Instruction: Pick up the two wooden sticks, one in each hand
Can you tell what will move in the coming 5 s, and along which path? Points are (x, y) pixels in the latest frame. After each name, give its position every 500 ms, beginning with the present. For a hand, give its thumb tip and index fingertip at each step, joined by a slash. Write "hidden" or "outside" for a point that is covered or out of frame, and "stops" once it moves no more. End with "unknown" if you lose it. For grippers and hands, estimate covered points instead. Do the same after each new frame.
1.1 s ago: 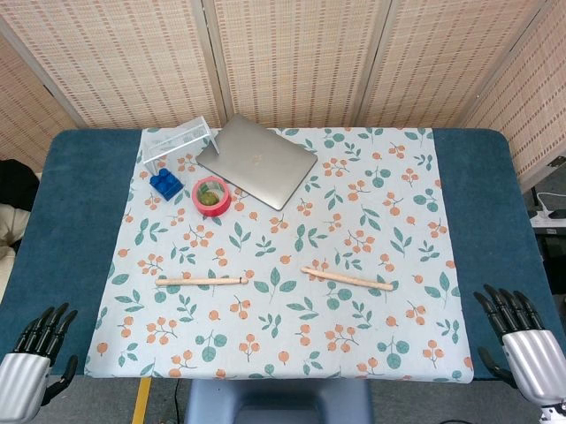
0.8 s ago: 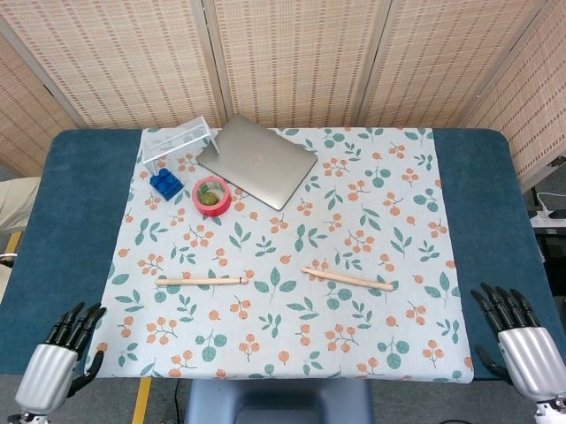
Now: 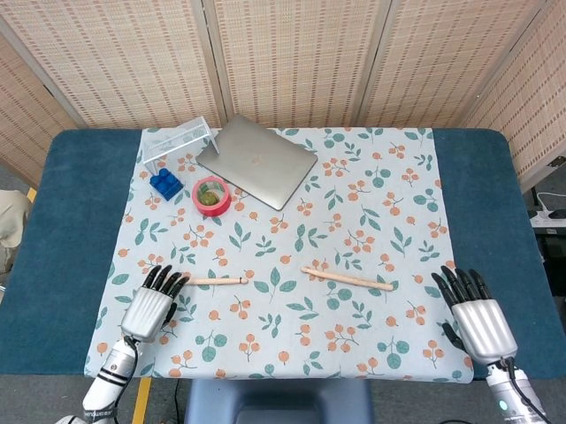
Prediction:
wooden stick: (202, 282) (200, 282) (198, 283) (197, 278) (190, 282) (183, 282) (181, 282) (179, 281) (178, 281) (176, 280) (171, 267)
wooden stick: (347, 279) (347, 279) (347, 279) (347, 279) (347, 279) (347, 279) (347, 282) (346, 295) (345, 294) (346, 289) (337, 282)
left robot hand: (175, 304)/(188, 277) (181, 296)/(191, 275) (183, 291)/(190, 275) (180, 286)/(185, 272) (172, 289)/(175, 276) (164, 289)/(167, 276) (162, 289)/(165, 275) (160, 287)/(164, 275) (161, 287)/(164, 275) (158, 287)/(162, 275) (149, 277)/(151, 264)
right robot hand: (444, 324)/(432, 274) (443, 320)/(430, 270) (444, 316)/(432, 267) (435, 318)/(420, 269) (400, 311)/(385, 266) (376, 294)/(369, 264) (368, 293)/(363, 270) (366, 296)/(363, 274) (364, 296)/(362, 274) (363, 294)/(362, 276) (363, 292)/(358, 272)

